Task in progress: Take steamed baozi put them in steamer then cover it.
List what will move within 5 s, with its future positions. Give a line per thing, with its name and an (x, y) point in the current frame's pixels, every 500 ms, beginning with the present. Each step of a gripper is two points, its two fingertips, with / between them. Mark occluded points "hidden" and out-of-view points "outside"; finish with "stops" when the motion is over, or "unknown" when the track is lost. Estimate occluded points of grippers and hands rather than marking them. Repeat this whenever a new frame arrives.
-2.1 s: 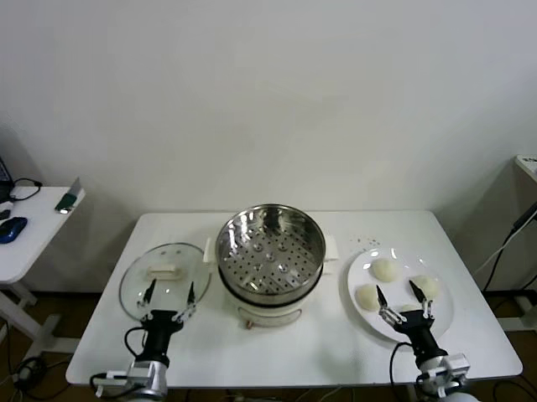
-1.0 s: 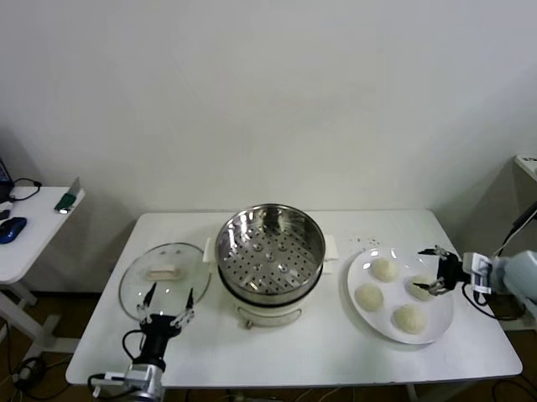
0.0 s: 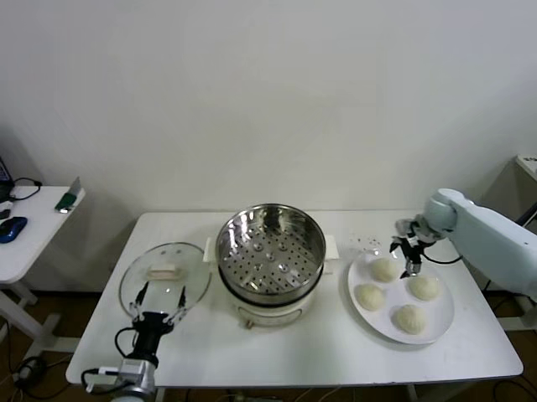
white baozi: (384, 270) (384, 270) (383, 269) (379, 243) (343, 195) (288, 192) (273, 224) (271, 234) stops
robot's left gripper: (147, 282)/(183, 286) (145, 282)/(181, 286) (145, 283)/(181, 287) (144, 287)/(180, 291) (145, 291)/(181, 295) (140, 293)/(176, 297) (135, 297)/(172, 301) (137, 296)/(174, 300) (143, 297)/(179, 302) (145, 294)/(181, 299) (140, 297)/(177, 302)
robot's right gripper: (391, 254)/(401, 280) (385, 260)/(395, 285) (384, 261)/(393, 281) (372, 226)/(385, 245) (321, 178)/(344, 190) (272, 198)/(297, 202) (261, 227)/(286, 227) (257, 235)/(287, 233) (270, 213)/(302, 214) (326, 202)/(347, 227) (371, 248)/(382, 278)

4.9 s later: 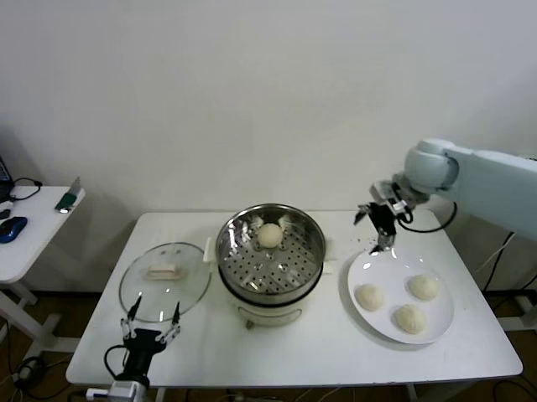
white baozi: (369, 296) (369, 296) (369, 296) (369, 284) (368, 253) (338, 219) (279, 203) (251, 245) (245, 262) stops
robot's left gripper: (140, 296)/(177, 301) (140, 299)/(177, 304) (141, 301)/(178, 307) (144, 303)/(181, 309) (144, 305)/(180, 310) (147, 301)/(184, 306) (147, 302)/(184, 307) (147, 297)/(183, 302) (148, 295)/(185, 301) (152, 294)/(188, 300) (147, 298)/(183, 304)
robot's right gripper: (366, 239)/(378, 268) (375, 273)/(383, 302) (372, 284)/(378, 313) (374, 288)/(379, 311) (374, 248)/(379, 270) (332, 191)/(335, 215) (276, 203)/(280, 226) (253, 240)/(257, 263) (250, 249)/(255, 277) (277, 224)/(284, 252) (345, 236)/(357, 266)

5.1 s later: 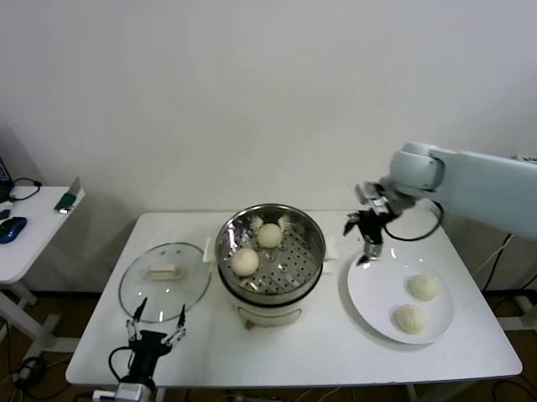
white baozi: (410, 318) (410, 318) (410, 318) (404, 308) (386, 265) (360, 228) (305, 228) (279, 262) (273, 280) stops
robot's left gripper: (146, 298)/(183, 304) (144, 300)/(181, 306) (141, 305)/(178, 312) (140, 307)/(177, 313) (142, 309)/(178, 315) (144, 307)/(180, 314) (142, 306)/(179, 313) (141, 308)/(177, 315) (141, 311)/(177, 318) (143, 311)/(179, 318) (141, 304)/(177, 311)
robot's right gripper: (360, 246)/(371, 276) (398, 293)/(412, 325) (409, 302)/(423, 334) (403, 305)/(414, 330) (389, 270)/(406, 293) (343, 214)/(369, 226) (286, 230)/(315, 232) (265, 269)/(293, 267) (260, 278)/(293, 275) (270, 243)/(304, 247) (333, 209)/(352, 235)

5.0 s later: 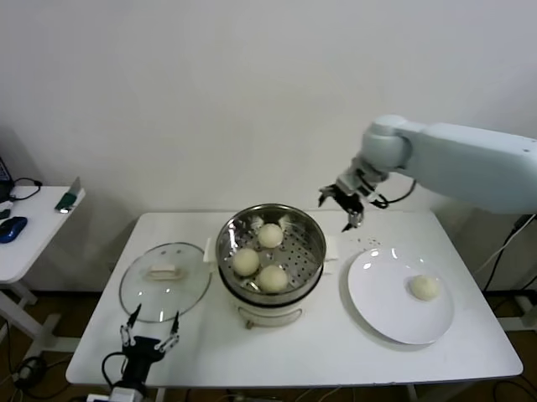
white baozi: (424, 287) (424, 287) (424, 287) (424, 287) (421, 286) (393, 249) (365, 211) (339, 218) (313, 235) (293, 251) (294, 255)
robot's right gripper: (333, 209)/(352, 235) (399, 243)/(411, 272) (426, 270)/(437, 299) (426, 274)/(436, 301) (421, 277)/(430, 301) (414, 259)/(422, 281) (368, 200)/(373, 222) (315, 206)/(319, 229) (300, 229)/(304, 253) (297, 242)/(302, 265) (300, 237)/(306, 264)

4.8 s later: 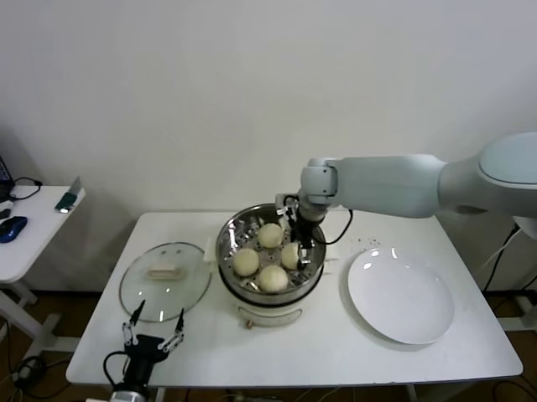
robot's left gripper: (144, 300)/(181, 307) (143, 298)/(180, 305) (137, 295)/(175, 302) (140, 290)/(178, 298) (136, 287)/(175, 297) (137, 271)/(166, 289) (159, 269)/(167, 290) (162, 262)/(163, 282) (162, 251)/(162, 271) (163, 243)/(164, 262) (163, 249)/(165, 258)
robot's right gripper: (297, 242)/(302, 269) (306, 220)/(311, 248) (310, 184)/(309, 214) (339, 163)/(324, 191) (378, 168)/(352, 188) (417, 207)/(385, 218) (448, 246)/(413, 250) (465, 262)/(429, 264) (474, 269)/(437, 272) (471, 274)/(435, 277) (474, 277)/(437, 281)

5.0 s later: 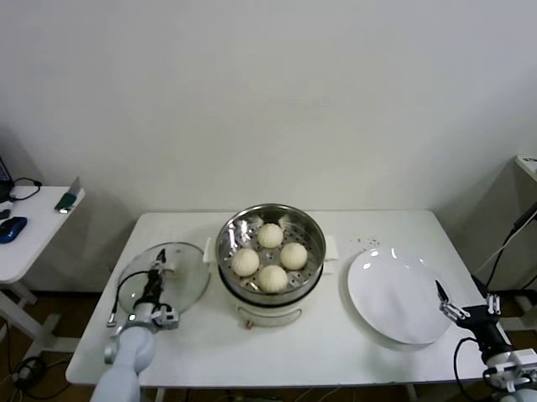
glass lid with white handle: (164, 281) (143, 273) (122, 265) (125, 240) (199, 235) (250, 238) (269, 244) stops
robot's left gripper: (163, 249)/(165, 258) (155, 250)/(155, 252) (124, 235)/(125, 237) (117, 206)/(118, 208) (191, 197)/(192, 200) (246, 202)/(246, 204) (269, 209)/(270, 211) (273, 213)/(273, 215) (273, 214)/(273, 217) (270, 215)/(270, 219) (267, 209)/(269, 228)
robot's right gripper: (474, 277)/(437, 281) (477, 277)/(440, 281) (478, 271)/(441, 277) (462, 262)/(427, 269) (434, 253)/(402, 261) (429, 251)/(398, 259) (434, 252)/(402, 260) (437, 252)/(405, 260) (437, 252)/(405, 260) (440, 253)/(408, 261) (444, 255)/(411, 264)

